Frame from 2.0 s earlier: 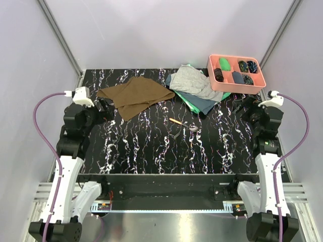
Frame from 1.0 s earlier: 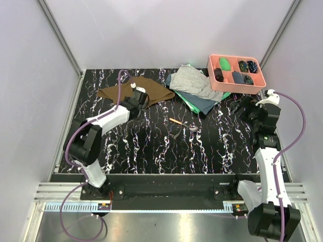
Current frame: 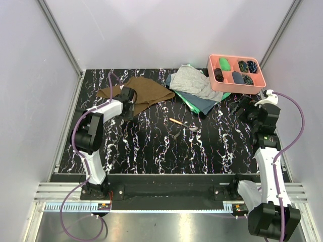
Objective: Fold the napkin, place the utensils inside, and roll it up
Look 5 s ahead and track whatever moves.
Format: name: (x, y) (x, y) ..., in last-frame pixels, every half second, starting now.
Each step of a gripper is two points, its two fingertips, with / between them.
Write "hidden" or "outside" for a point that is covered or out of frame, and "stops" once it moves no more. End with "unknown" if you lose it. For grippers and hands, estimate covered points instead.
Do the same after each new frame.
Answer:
brown cloth napkin: (136, 96) (136, 97) (144, 110) (151, 122) stops
robot's left gripper: (121, 118)/(128, 119) (126, 119)/(126, 119) (149, 135)/(149, 135) (158, 134)/(169, 134) (145, 143)/(152, 143) (147, 143)/(154, 144) (148, 144)/(154, 145) (151, 141)/(151, 141) (146, 136)/(146, 136) (141, 131)/(141, 131) (142, 130)/(142, 130)
robot's right gripper: (230, 104)/(244, 110) (231, 104)/(244, 110) (222, 106)/(235, 111) (183, 124)/(193, 125) (169, 145)/(176, 144) (169, 142)/(174, 142) (171, 143)/(171, 143) (173, 145)/(173, 145) (173, 145)/(173, 145) (168, 150)/(175, 150) (167, 149)/(172, 149)

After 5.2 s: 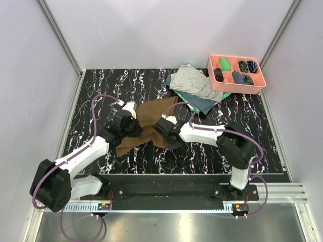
brown cloth napkin: (150, 124) (149, 123) (153, 106) (149, 102) (138, 100) (132, 105) (132, 114) (131, 118) stops
silver fork: (181, 126) hidden (175, 121) (172, 127) stops
robot's left gripper: (142, 129)/(142, 129) (134, 108)/(134, 108) (120, 62)/(120, 62) (89, 67)/(89, 67) (70, 73)/(70, 73) (75, 68)/(75, 68) (72, 92)/(83, 82) (103, 89)/(118, 83) (118, 130)/(132, 124) (112, 146)/(122, 134) (104, 156)/(111, 142)
robot's right gripper: (171, 148)/(171, 148) (180, 132)/(180, 132) (187, 80)/(187, 80) (195, 69)/(195, 69) (193, 58)/(193, 58) (165, 47)/(165, 47) (148, 74)/(159, 68) (157, 83)/(171, 78) (182, 103)/(195, 104) (181, 107)/(192, 109) (181, 108)/(192, 110)

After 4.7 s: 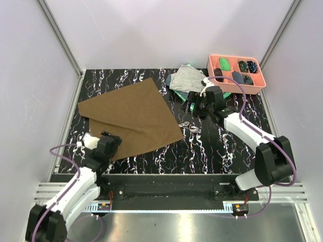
robot's left gripper: (109, 151)/(117, 137) (100, 156)/(109, 142) (160, 116)/(174, 118) (121, 126)/(137, 121) (107, 143)/(117, 131) (108, 142)/(120, 131) (171, 121)/(180, 124) (180, 133)/(185, 135) (180, 138)/(185, 140) (182, 138)/(182, 138) (178, 134)/(178, 134)
robot's right gripper: (181, 108)/(193, 109) (181, 108)/(193, 110) (211, 105)/(223, 111) (212, 109)/(223, 114) (210, 110)/(221, 114) (209, 110)/(220, 114) (213, 110)/(224, 116) stops

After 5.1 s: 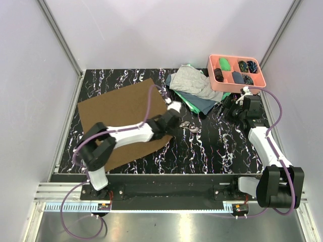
brown cloth napkin: (127, 123) (122, 122) (115, 120) (111, 119) (109, 118) (107, 115) (107, 115) stops
robot's left gripper: (175, 129)/(175, 129) (145, 114)/(145, 114) (106, 107)/(106, 107) (86, 99)/(86, 99) (83, 101)/(83, 101) (78, 99)/(78, 99) (76, 100)/(76, 100) (75, 101)/(75, 101) (74, 101)/(74, 101) (72, 99)/(72, 99) (70, 100)/(70, 100)
robot's right gripper: (213, 111)/(225, 116) (213, 111)/(225, 116) (211, 110)/(222, 115) (210, 105)/(221, 110) (211, 103)/(221, 108) (211, 104)/(221, 109) (211, 104)/(221, 110) (211, 106)/(220, 111) stops

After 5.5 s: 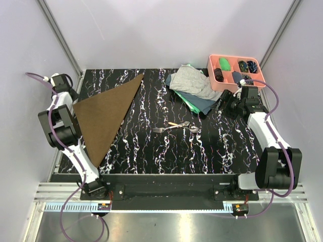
silver fork: (172, 127) (172, 127) (172, 127) (172, 127) (172, 128) (171, 128) (171, 130) (132, 108) (112, 100) (112, 111) (112, 114)
robot's left gripper: (69, 101)/(74, 98) (68, 96)/(81, 87) (147, 104)/(159, 107) (167, 125)/(174, 130) (168, 127)/(174, 132) (171, 127)/(174, 130) (171, 131)/(171, 131) (133, 110)/(133, 110) (110, 100)/(110, 100) (111, 115)/(111, 115) (111, 115)/(111, 115)
robot's right gripper: (211, 107)/(221, 113) (202, 111)/(213, 115) (197, 118)/(207, 122) (206, 116)/(217, 120) (205, 118)/(215, 122) (204, 119)/(215, 124) (204, 121)/(214, 126) (203, 121)/(214, 125) stops

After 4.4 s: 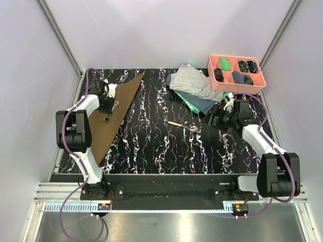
wooden-handled spoon: (184, 127) (184, 127) (184, 127) (184, 127) (184, 127) (184, 127) (177, 126) (167, 126) (148, 118) (119, 108) (117, 111)
robot's left gripper: (110, 113)/(110, 113) (111, 115)/(111, 115) (103, 113)/(114, 115) (149, 104)/(158, 113) (168, 115)/(173, 126) (170, 117)/(175, 128) (174, 120)/(177, 126) (174, 127)/(174, 127) (142, 122)/(142, 122) (115, 114)/(115, 114) (114, 117)/(114, 117)

